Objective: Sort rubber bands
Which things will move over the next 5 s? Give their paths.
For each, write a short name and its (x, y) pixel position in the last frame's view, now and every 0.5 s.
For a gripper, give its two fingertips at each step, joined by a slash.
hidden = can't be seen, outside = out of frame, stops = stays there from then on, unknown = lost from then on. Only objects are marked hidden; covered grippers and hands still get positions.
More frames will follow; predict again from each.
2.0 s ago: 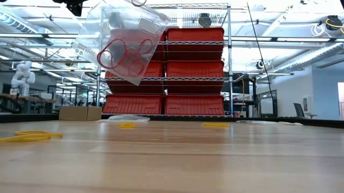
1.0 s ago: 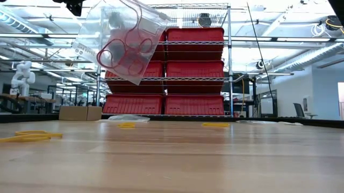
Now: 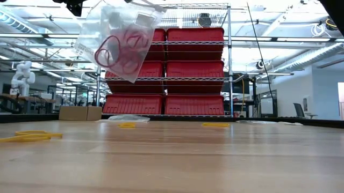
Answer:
clear zip bag: (119, 36) (121, 41) (121, 45) (121, 46) (133, 76) (167, 100) (200, 123) (211, 132) (206, 131) (202, 130) (202, 130)
red rubber band: (135, 44) (129, 47) (128, 52) (127, 54) (134, 87) (163, 105) (192, 123) (199, 130) (192, 129) (185, 129) (185, 129)
bunch of red rubber bands: (120, 54) (120, 58) (121, 63) (121, 64) (132, 98) (163, 112) (194, 126) (202, 131) (195, 130) (187, 130) (187, 130)
robot's left gripper: outside outside outside outside (124, 29)/(124, 29) (167, 56)/(167, 56) (190, 60)/(188, 57) (188, 76)/(188, 73) (169, 102)/(169, 102) (153, 118)/(153, 117) (180, 100)/(180, 100)
robot's right gripper: outside outside/(148, 4) (174, 8)/(174, 8) (184, 32)/(184, 32) (212, 46)/(212, 46) (218, 29)/(218, 29) (260, 51)/(260, 51) (286, 112)/(286, 112) (278, 138)/(278, 138) (241, 124)/(241, 124) (237, 101)/(237, 101)

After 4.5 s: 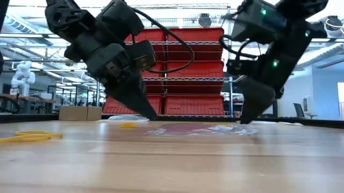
clear zip bag: (202, 130) (202, 130) (202, 130) (204, 131) (207, 132) (212, 132) (217, 132) (217, 132) (215, 132) (212, 129) (209, 113)
red rubber band: (185, 129) (185, 129) (185, 130) (186, 130) (187, 131) (188, 131) (189, 130) (188, 130) (187, 130) (183, 128) (182, 115)
bunch of red rubber bands: (187, 130) (187, 130) (187, 130) (187, 131) (188, 132) (189, 132) (189, 131) (187, 131) (186, 132) (184, 130) (183, 123)
robot's left gripper: (153, 118)/(153, 117) (180, 100)/(180, 100) (175, 119)/(175, 119) (167, 130)/(167, 130) (184, 110)/(184, 110) (178, 117)/(178, 117) (171, 122)/(171, 122) (176, 94)/(176, 94) (167, 88)/(167, 88) (170, 74)/(170, 74) (167, 69)/(167, 67)
robot's right gripper: (241, 124)/(241, 124) (237, 101)/(237, 101) (260, 142)/(260, 142) (274, 114)/(274, 114) (261, 119)/(261, 119) (272, 143)/(272, 143) (269, 104)/(269, 104) (235, 104)/(236, 104) (224, 122)/(230, 128) (213, 128)/(214, 129) (197, 86)/(197, 86)

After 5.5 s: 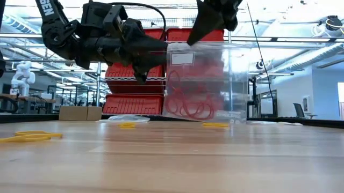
clear zip bag: (207, 83) (206, 83) (202, 86) (201, 86) (201, 87) (195, 88) (182, 88) (181, 83) (185, 83) (184, 83) (182, 85)
red rubber band: (180, 92) (178, 91) (173, 92) (173, 94) (172, 96) (168, 96) (156, 91) (154, 89) (158, 91) (159, 92) (158, 97)
bunch of red rubber bands: (190, 104) (188, 104) (182, 106) (181, 107) (181, 108) (175, 108) (159, 104) (158, 101) (164, 101) (166, 101) (164, 105)
robot's left gripper: (170, 59)/(167, 47) (172, 53)/(170, 48) (172, 47)/(172, 47) (172, 48)/(172, 48) (172, 48)/(172, 48) (173, 49)/(173, 49) (173, 46)/(173, 46) (172, 38)/(172, 38) (172, 39)/(172, 39) (172, 40)/(172, 40) (171, 43)/(171, 43)
robot's right gripper: (189, 43)/(189, 43) (188, 42)/(188, 42) (186, 36)/(187, 37) (174, 35)/(179, 41) (174, 43)/(177, 47) (180, 49)/(180, 49) (197, 59)/(197, 59) (216, 65)/(216, 65) (233, 69)/(233, 69) (241, 71)/(241, 72) (222, 49)/(225, 54)

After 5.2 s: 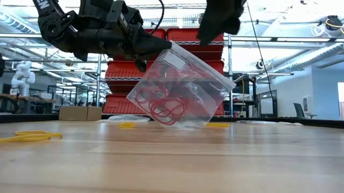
clear zip bag: (181, 87) (180, 87) (183, 89) (185, 92) (189, 101) (195, 107) (201, 113) (201, 119) (199, 122) stops
red rubber band: (157, 100) (157, 100) (165, 103) (175, 104) (184, 110) (188, 114) (192, 119) (192, 121) stops
bunch of red rubber bands: (163, 108) (163, 107) (169, 108) (178, 107) (186, 112) (189, 116) (192, 120) (192, 121) stops
robot's left gripper: (171, 46)/(171, 46) (171, 46)/(171, 46) (171, 52)/(171, 51) (169, 59)/(169, 55) (153, 64)/(154, 61) (142, 72)/(144, 72) (123, 84)/(126, 87) (117, 104)/(118, 108) (115, 118)/(116, 122) (118, 117)/(118, 118) (123, 100)/(123, 100)
robot's right gripper: (198, 39)/(201, 46) (188, 64)/(190, 68) (183, 72)/(183, 72) (179, 72)/(179, 72) (175, 87)/(175, 87) (188, 95)/(188, 95) (207, 117)/(208, 118) (193, 83)/(200, 86) (193, 62)/(198, 66) (190, 57)/(193, 61) (192, 56)/(193, 60)

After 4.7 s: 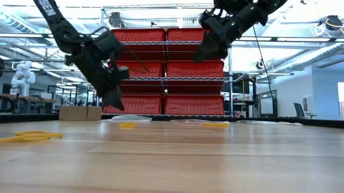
clear zip bag: (127, 119) (127, 119) (127, 119) (128, 116) (137, 106) (148, 95) (153, 91) (156, 90) (159, 93) (161, 91) (158, 93)
robot's left gripper: (122, 109)/(122, 109) (120, 108)/(120, 110) (122, 117)/(124, 122) (123, 120)/(123, 121) (133, 95)/(133, 95) (139, 77)/(139, 77) (143, 72)/(143, 72) (144, 70)/(144, 70) (148, 76)/(148, 76) stops
robot's right gripper: (191, 58)/(193, 62) (191, 54)/(192, 59) (190, 53)/(192, 58) (190, 54)/(192, 59) (195, 55)/(194, 59) (183, 51)/(184, 55) (179, 51)/(182, 56) (174, 46)/(178, 51) (170, 50)/(173, 56) (158, 54)/(162, 58) (160, 76)/(162, 77)

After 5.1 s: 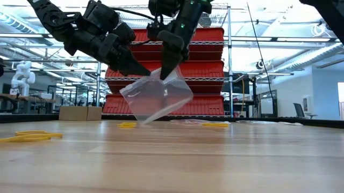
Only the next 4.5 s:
clear zip bag: (157, 94) (169, 90) (173, 78) (177, 66) (181, 54) (181, 55) (181, 57) (180, 63) (175, 79) (175, 80)
robot's left gripper: (149, 73)/(149, 73) (151, 70)/(150, 69) (144, 52)/(143, 49) (141, 35)/(138, 31) (147, 42)/(143, 36) (150, 37)/(148, 33) (149, 35)/(149, 35) (149, 42)/(149, 42) (149, 52)/(149, 52) (149, 54)/(149, 54)
robot's right gripper: (161, 78)/(162, 78) (162, 67)/(162, 67) (169, 60)/(169, 60) (190, 45)/(190, 45) (190, 25)/(190, 25) (190, 25)/(190, 25) (191, 28)/(191, 29) (180, 16)/(184, 23) (158, 38)/(163, 41) (151, 49)/(154, 51)

